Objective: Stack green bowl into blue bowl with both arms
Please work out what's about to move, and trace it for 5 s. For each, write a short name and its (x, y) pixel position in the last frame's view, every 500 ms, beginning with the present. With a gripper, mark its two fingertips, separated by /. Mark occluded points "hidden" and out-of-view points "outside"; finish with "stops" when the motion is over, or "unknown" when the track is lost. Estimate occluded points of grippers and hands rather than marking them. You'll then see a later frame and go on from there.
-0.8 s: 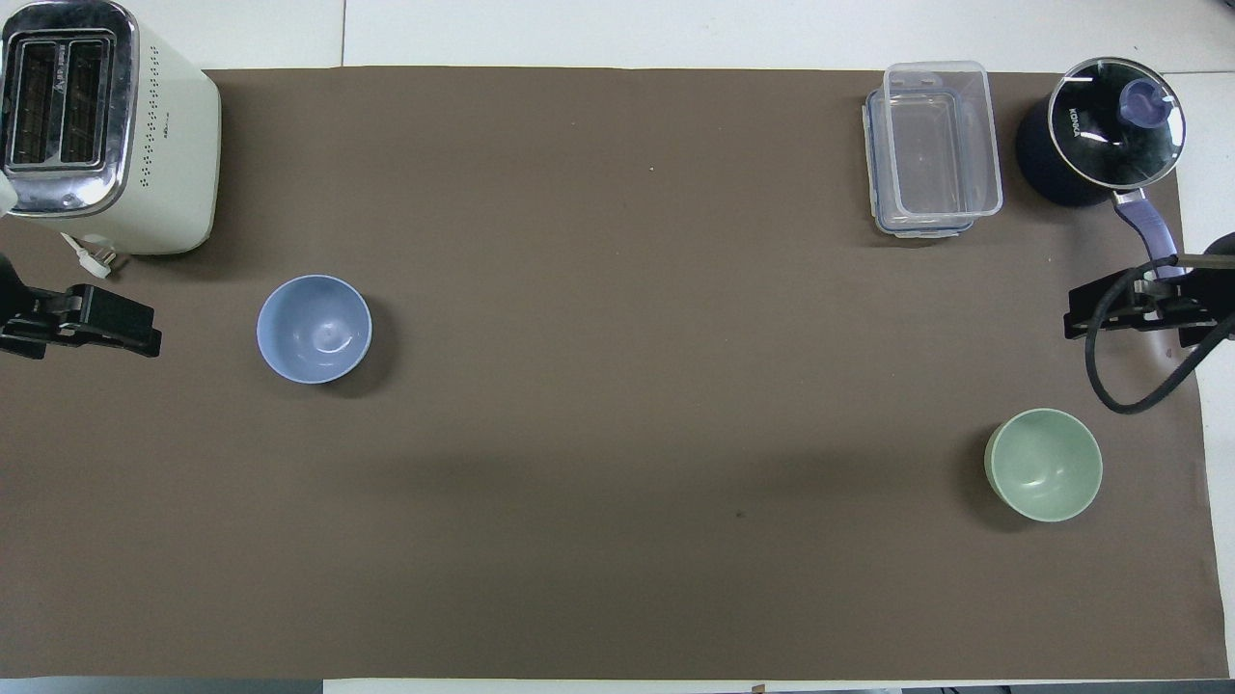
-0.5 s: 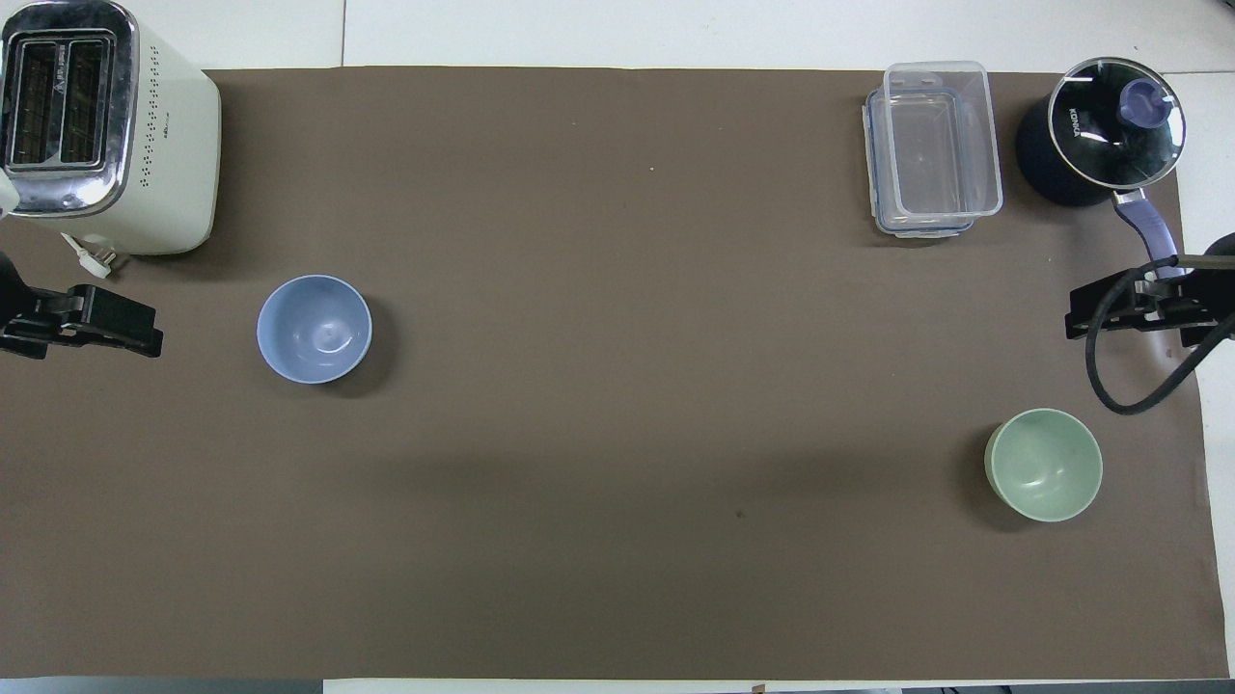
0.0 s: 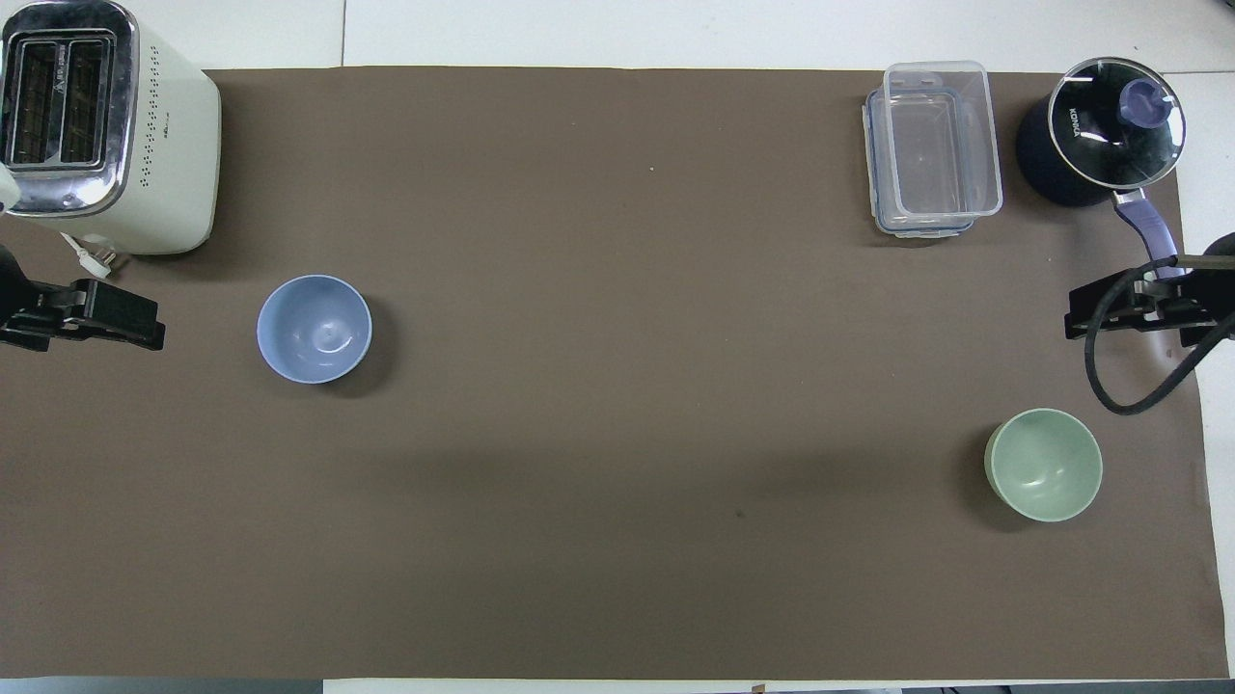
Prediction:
blue bowl: (315, 330) (315, 330) (315, 330) (315, 330) (317, 330) (319, 324) (359, 304) (503, 318) (611, 364) (630, 382) (626, 383)
green bowl: (1044, 465) (1044, 465) (1044, 465) (1044, 465) (1044, 465) (1044, 465) (1049, 461) (1073, 441) (1025, 422) (910, 407) (793, 392)
robot's left gripper: (149, 334)/(41, 337) (185, 334)/(85, 336) (249, 337)/(164, 340) (300, 335)/(230, 337) (304, 331)/(256, 333) (278, 327)/(275, 327) (285, 310)/(282, 310) (461, 329)/(457, 330) (585, 389)/(582, 390) (581, 392)/(578, 392) (581, 369)/(537, 382)
robot's right gripper: (1183, 333)/(1074, 327) (1179, 340)/(1071, 334) (1218, 389)/(1121, 381) (1194, 456)/(1109, 452) (1154, 458)/(1079, 453) (1126, 471)/(1065, 468) (1093, 468)/(1089, 468) (1135, 439)/(1131, 439) (1085, 413)/(1081, 413) (963, 409)/(959, 409) (853, 393)/(849, 393)

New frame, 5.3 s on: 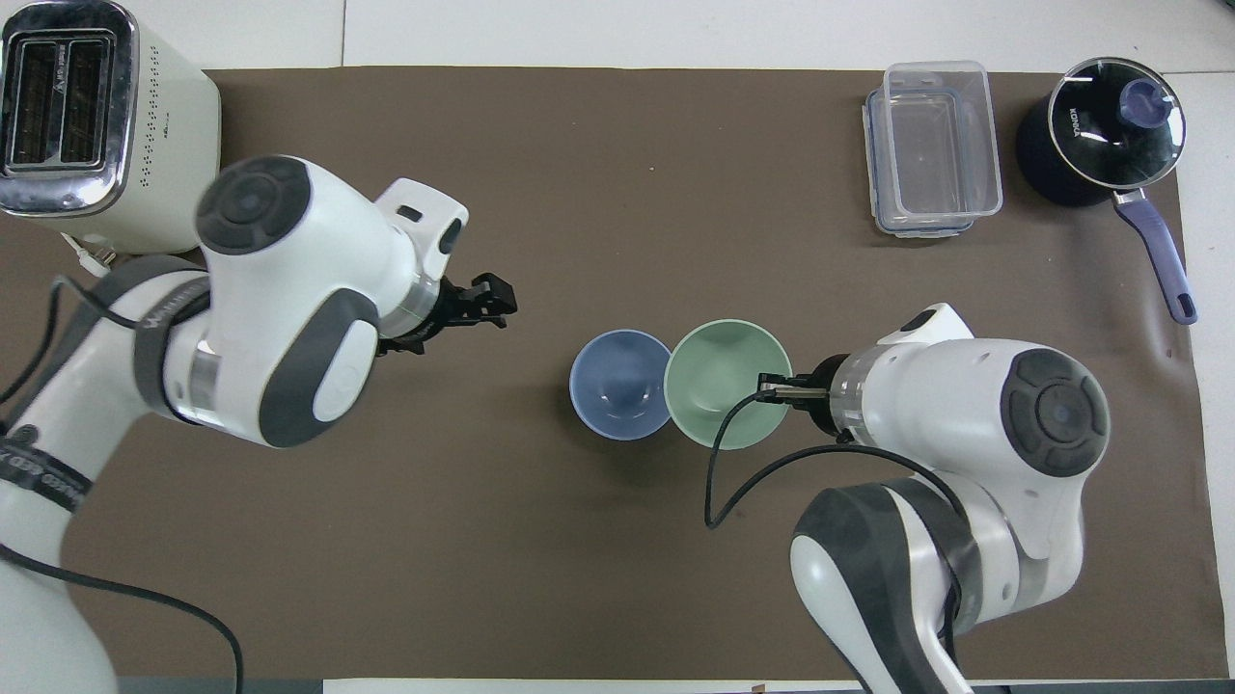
green bowl: (728, 384) (663, 355) (620, 370) (629, 387) stops
robot's left gripper: (498, 316)/(424, 341) (274, 303)/(191, 314) (168, 334)/(68, 336) (169, 347)/(69, 345) (154, 343)/(50, 340) (153, 337)/(48, 334) stops
robot's right gripper: (787, 391)/(784, 391) (721, 358)/(717, 358) (675, 365)/(671, 365) (686, 381)/(682, 382) (684, 377)/(680, 378) (679, 377)/(675, 378) (702, 361)/(665, 367) (837, 298)/(755, 299) (1030, 294)/(937, 294) (1154, 313)/(1055, 301) (1189, 335)/(1085, 327)

